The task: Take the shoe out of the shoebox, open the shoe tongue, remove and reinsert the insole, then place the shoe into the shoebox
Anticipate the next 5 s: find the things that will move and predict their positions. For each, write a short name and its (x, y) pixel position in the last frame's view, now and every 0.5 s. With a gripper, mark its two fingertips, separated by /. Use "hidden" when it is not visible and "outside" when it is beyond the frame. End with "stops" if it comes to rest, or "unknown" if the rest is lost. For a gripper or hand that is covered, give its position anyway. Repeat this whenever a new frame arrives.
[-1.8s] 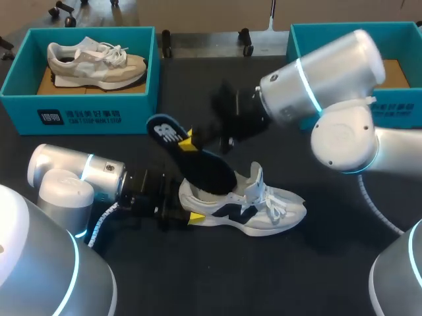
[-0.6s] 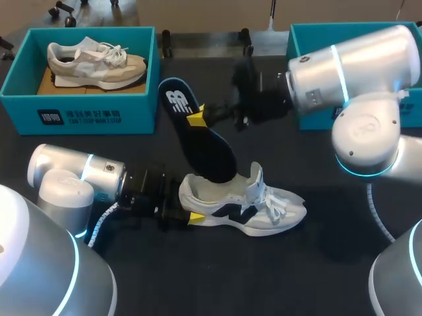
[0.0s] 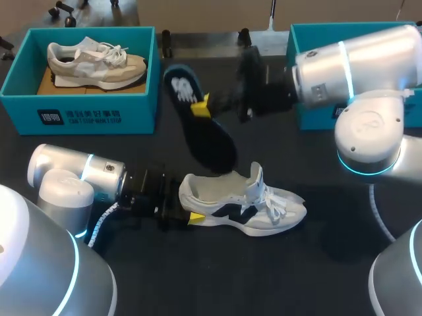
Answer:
white sneaker: (242, 205) (242, 205) (242, 205) (242, 205) (242, 205) (242, 205) (242, 205) (242, 205) (242, 205) (240, 204) (231, 202)
black and blue insole: (200, 122) (215, 111) (230, 100) (247, 93) (264, 90) (284, 92) (288, 88) (288, 91) (289, 94) stops
robot's left gripper: (206, 191)/(204, 216) (206, 191)/(204, 216) (206, 191)/(204, 217) (206, 191)/(204, 216) (206, 191)/(204, 216) (206, 191)/(204, 216) (206, 191)/(204, 216) (206, 191)/(204, 216) (206, 191)/(204, 216) (205, 191)/(202, 218) (192, 187)/(190, 214)
robot's right gripper: (192, 112)/(193, 112) (208, 95)/(208, 94) (220, 86)/(220, 85) (249, 83)/(249, 82) (261, 75)/(261, 75) (280, 76)/(280, 76) (286, 69)/(286, 69) (289, 77)/(289, 76) stops

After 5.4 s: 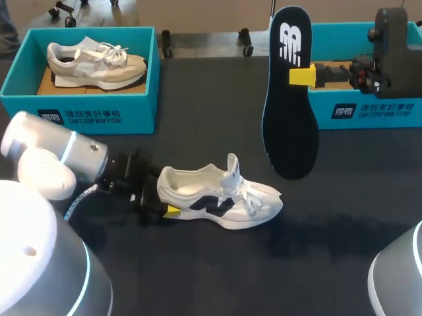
robot's left gripper: (180, 185)/(179, 211) (178, 182)/(177, 208) (179, 185)/(177, 212) (175, 186)/(174, 213) (165, 182)/(164, 209) (165, 180)/(163, 207) (162, 185)/(160, 212) (154, 182)/(152, 210) (158, 182)/(155, 211) (156, 179)/(156, 209) (167, 162)/(167, 193)

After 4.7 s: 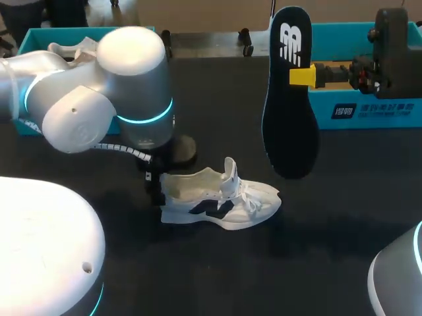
white sneaker: (217, 199) (217, 199) (217, 199) (217, 199) (217, 199) (218, 198) (215, 193) (210, 202) (206, 208) (200, 221) (194, 224)
robot's left gripper: (160, 175)/(160, 205) (173, 157)/(174, 189) (195, 154)/(200, 185) (199, 160)/(204, 189) (199, 174)/(202, 190) (203, 181)/(204, 183) (204, 176)/(204, 177) (200, 175)/(199, 177) (202, 179)/(201, 180) (206, 191)/(204, 192) (210, 196)/(207, 196)

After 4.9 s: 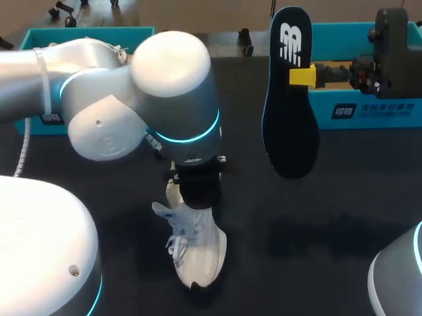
white sneaker: (194, 223) (194, 229) (199, 236) (202, 238) stops
robot's left gripper: (208, 193)/(205, 193) (208, 201)/(206, 202) (210, 212)/(208, 212) (213, 216)/(211, 216) (225, 215)/(213, 215) (247, 191)/(211, 199) (238, 142)/(203, 159) (221, 113)/(191, 137) (213, 107)/(189, 132) (207, 79)/(195, 107) (207, 80)/(201, 107)

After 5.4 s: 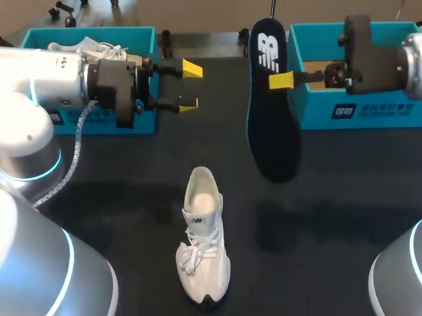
black and blue insole: (272, 103) (260, 99) (254, 97) (247, 94) (241, 94) (232, 94) stops
robot's left gripper: (202, 74)/(197, 102) (202, 74)/(197, 101) (202, 73)/(197, 101) (202, 73)/(197, 101) (202, 73)/(197, 101) (206, 73)/(203, 101) (214, 73)/(210, 101) (222, 79)/(219, 100) (228, 79)/(226, 91) (223, 82)/(221, 93) (225, 90)/(225, 92)
robot's right gripper: (270, 83)/(270, 83) (256, 79)/(256, 79) (244, 71)/(244, 71) (241, 69)/(242, 69) (235, 68)/(235, 69) (228, 68)/(228, 69) (223, 66)/(224, 67) stops

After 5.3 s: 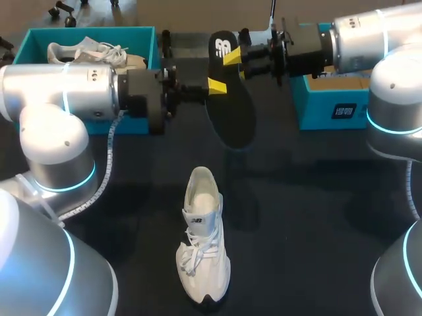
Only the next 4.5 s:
black and blue insole: (229, 93) (212, 96) (196, 102) (197, 105) (191, 97) (189, 94) (187, 87) (185, 85) (186, 86) (188, 88)
robot's left gripper: (226, 90)/(225, 91) (209, 91)/(209, 93) (193, 94)/(193, 96) (193, 93)/(193, 96) (186, 91)/(186, 94) (186, 92)/(187, 95) (185, 89)/(185, 92) (184, 90)/(185, 92) (185, 91)/(185, 93) (187, 92)/(188, 94)
robot's right gripper: (224, 63)/(225, 69) (234, 63)/(240, 91) (245, 67)/(251, 96) stops

